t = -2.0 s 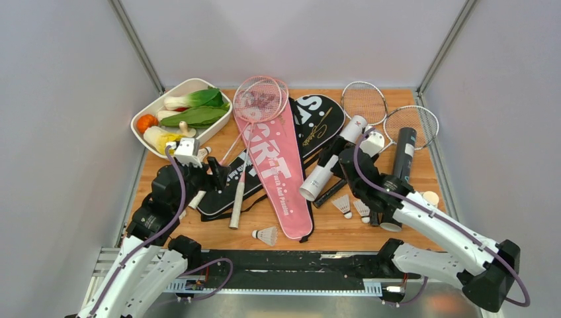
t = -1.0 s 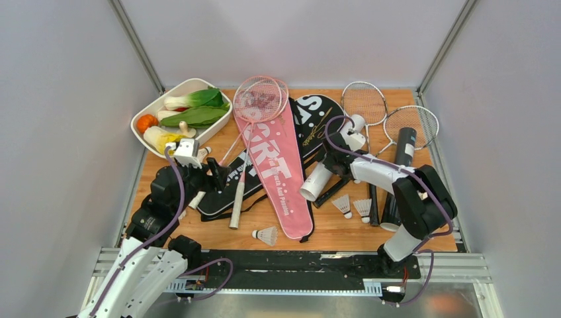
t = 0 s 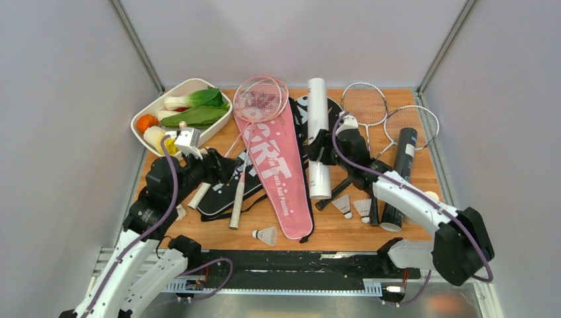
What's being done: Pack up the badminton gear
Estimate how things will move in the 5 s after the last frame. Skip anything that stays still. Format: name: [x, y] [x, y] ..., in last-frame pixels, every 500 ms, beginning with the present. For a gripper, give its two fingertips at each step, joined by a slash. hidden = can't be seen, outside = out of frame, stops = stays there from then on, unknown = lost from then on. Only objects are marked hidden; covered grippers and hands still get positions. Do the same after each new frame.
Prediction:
white shuttlecock tube: [319, 139] [287, 137] [290, 139] [279, 147] [268, 151] [256, 155] [247, 159] [246, 161] [250, 156] [247, 153] [242, 158]
clear plastic tube lid: [316, 81] [275, 65] [304, 75] [284, 86] [281, 102] [279, 119] [275, 135] [277, 141] [281, 138] [303, 118] [316, 140]
robot's left gripper: [222, 157]/[239, 160] [259, 120]/[271, 125] [275, 133]/[279, 147] [282, 142]/[284, 157] [284, 147]/[285, 157] [260, 141]/[269, 155] [244, 151]/[254, 167] [243, 153]/[253, 169] [243, 145]/[252, 161] [235, 145]/[246, 160] [237, 153]/[247, 168]
robot's right gripper: [306, 149]/[321, 150] [278, 163]/[288, 151] [269, 166]/[279, 154] [264, 178]/[272, 163] [263, 183]/[276, 162] [289, 156]/[307, 141] [278, 123]/[290, 120] [282, 132]/[282, 132] [290, 127]/[290, 127] [316, 110]/[316, 110] [341, 140]/[341, 140]

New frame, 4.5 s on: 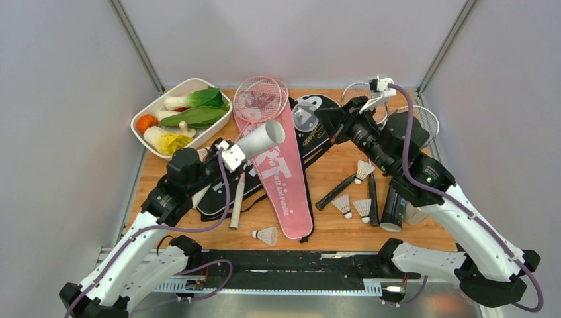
white shuttlecock tube: [247, 153] [242, 158] [237, 163] [233, 162] [230, 160] [227, 158] [229, 156] [237, 154] [244, 159] stops
clear plastic tube lid: [304, 117] [317, 142] [329, 167] stops
white shuttlecock: [343, 206] [343, 206] [343, 206] [345, 207] [347, 208] [349, 209] [343, 183] [327, 131] [298, 111] [286, 119] [275, 128]
robot's left gripper: [235, 145]/[246, 160] [237, 154]/[247, 169] [235, 156]/[247, 170] [225, 151]/[239, 164] [220, 149]/[235, 161] [221, 149]/[236, 161] [222, 149]/[237, 161] [234, 151]/[246, 164] [243, 153]/[254, 166] stops
robot's right gripper: [317, 110]/[317, 110] [341, 143]/[341, 143] [337, 160]/[344, 161] [323, 175]/[335, 173] [320, 203]/[332, 198] [332, 208]/[343, 205] [343, 200]/[343, 200] [327, 127]/[327, 127] [299, 112]/[299, 112] [278, 133]/[278, 133] [281, 125]/[281, 125]

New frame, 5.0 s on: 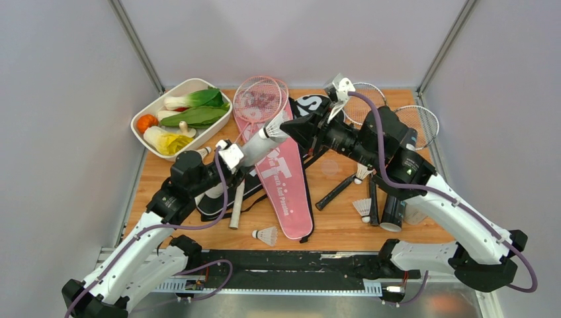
white shuttlecock tube: [245, 159] [246, 158] [248, 158] [248, 159] [246, 157] [223, 142] [220, 141] [220, 141] [226, 142] [240, 152] [248, 163]
white shuttlecock: [274, 128] [274, 132] [273, 136] [273, 140] [272, 139] [239, 121] [233, 119] [234, 120] [242, 122] [260, 135] hidden
white shuttlecock: [266, 235] [266, 235] [266, 235] [266, 235] [266, 235] [266, 235] [266, 235] [266, 234] [270, 218] [301, 151] [296, 141]
robot's left gripper: [244, 152]/[254, 166] [244, 152]/[254, 166] [246, 152]/[256, 167] [248, 153]/[257, 168] [244, 150]/[254, 165] [214, 139]/[230, 149] [209, 140]/[226, 149] [210, 140]/[226, 149] [216, 142]/[231, 151] [232, 150]/[245, 163] [245, 159]/[254, 173]
robot's right gripper: [282, 124]/[282, 124] [287, 122]/[287, 122] [273, 138]/[273, 138] [269, 142]/[271, 140] [279, 149]/[290, 139] [291, 194]/[302, 193] [270, 243]/[284, 242] [264, 240]/[273, 239] [265, 224]/[265, 224] [298, 161]/[298, 161] [298, 150]/[298, 150]

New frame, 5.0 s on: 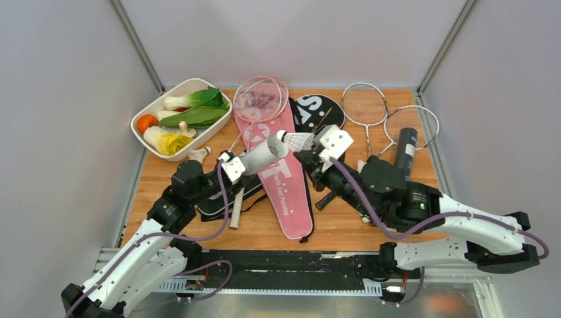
white shuttlecock tube: [249, 163] [251, 171] [252, 178] [250, 179] [248, 179] [251, 180] [251, 180] [250, 172] [248, 165] [245, 163] [243, 162]
white shuttlecock: [295, 141] hidden [298, 178] hidden hidden hidden hidden hidden [276, 158] [268, 157] [265, 157]
robot's left gripper: [245, 159]/[254, 174] [249, 163]/[256, 180] [254, 167]/[258, 184] [256, 171]/[260, 188] [255, 170]/[258, 187] [256, 171]/[260, 188] [256, 171]/[260, 188] [251, 166]/[257, 182] [240, 157]/[250, 173] [235, 155]/[246, 170] [235, 153]/[247, 168]
robot's right gripper: [296, 152]/[296, 152] [284, 178]/[284, 178] [303, 188]/[303, 188] [287, 198]/[287, 198] [283, 201]/[285, 197] [279, 207]/[290, 186] [264, 202]/[279, 180] [273, 190]/[292, 172] [320, 154]/[346, 147] [344, 150]/[369, 146] [335, 187]/[356, 183]

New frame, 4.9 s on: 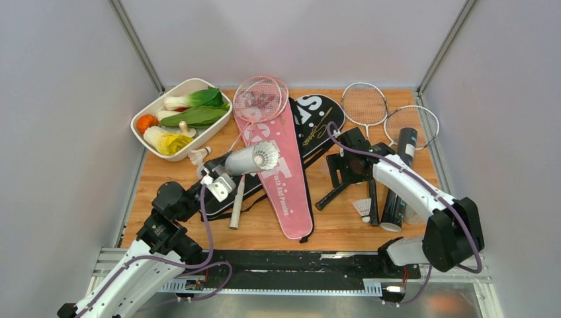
white shuttlecock tube: [243, 162] [245, 165] [245, 166] [245, 167] [245, 169] [250, 161] [251, 163] [252, 168] [253, 174] [253, 170] [249, 166]
white shuttlecock: [265, 156] [266, 160] [266, 162] [267, 162] [267, 166] [273, 147] [276, 148] hidden hidden hidden hidden
white shuttlecock: [363, 210] [363, 210] [363, 211] [361, 209] [357, 183] [316, 126] [300, 120] [279, 152] hidden [280, 159] [273, 157]
robot's left gripper: [234, 153]/[246, 168] [239, 156]/[250, 171] [240, 157]/[251, 172] [240, 157]/[251, 173] [241, 160]/[251, 176] [243, 158]/[253, 173] [243, 162]/[252, 177] [244, 162]/[252, 179] [247, 167]/[254, 183] [247, 163]/[254, 179] [238, 160]/[248, 176]
robot's right gripper: [335, 185]/[356, 180] [341, 199]/[361, 196] [347, 203]/[358, 202] [355, 213]/[357, 213] [350, 178]/[350, 178] [316, 127]/[316, 127] [304, 127]/[304, 127] [279, 160]/[279, 160] [271, 170]/[271, 170] [279, 166]/[286, 157] [308, 140]/[321, 136]

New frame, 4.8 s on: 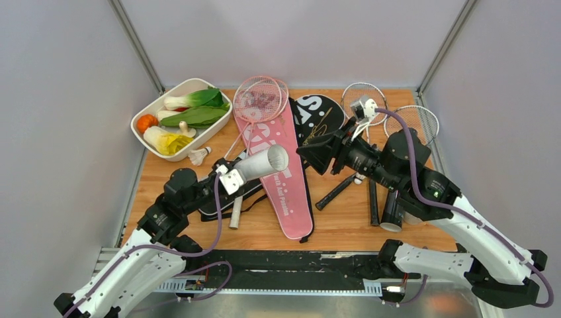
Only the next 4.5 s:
white shuttlecock tube: [252, 167] [244, 164] [241, 163] [239, 162] [239, 162] [242, 161] [249, 161] [255, 164] [254, 165] [252, 171]
clear plastic tube lid: [330, 167] hidden hidden [330, 167] [330, 167] [330, 167] [319, 122] [288, 146] [284, 153] [284, 165]
white shuttlecock: [276, 158] [266, 156] [262, 155] [260, 154] [260, 154] [262, 151] [271, 148] [281, 153] hidden hidden
robot's left gripper: [241, 162]/[250, 178] [233, 159]/[245, 174] [229, 156]/[242, 170] [229, 157]/[241, 171] [230, 157]/[242, 171] [231, 157]/[243, 171] [235, 159]/[246, 173] [242, 161]/[250, 176] stops
robot's right gripper: [298, 149]/[308, 140] [320, 157]/[329, 155] [324, 177]/[329, 176] [321, 171]/[326, 169] [320, 169]/[324, 168] [322, 168]/[322, 168] [315, 130]/[315, 130] [288, 148]/[288, 148] [280, 159]/[280, 159] [277, 168]/[277, 168]

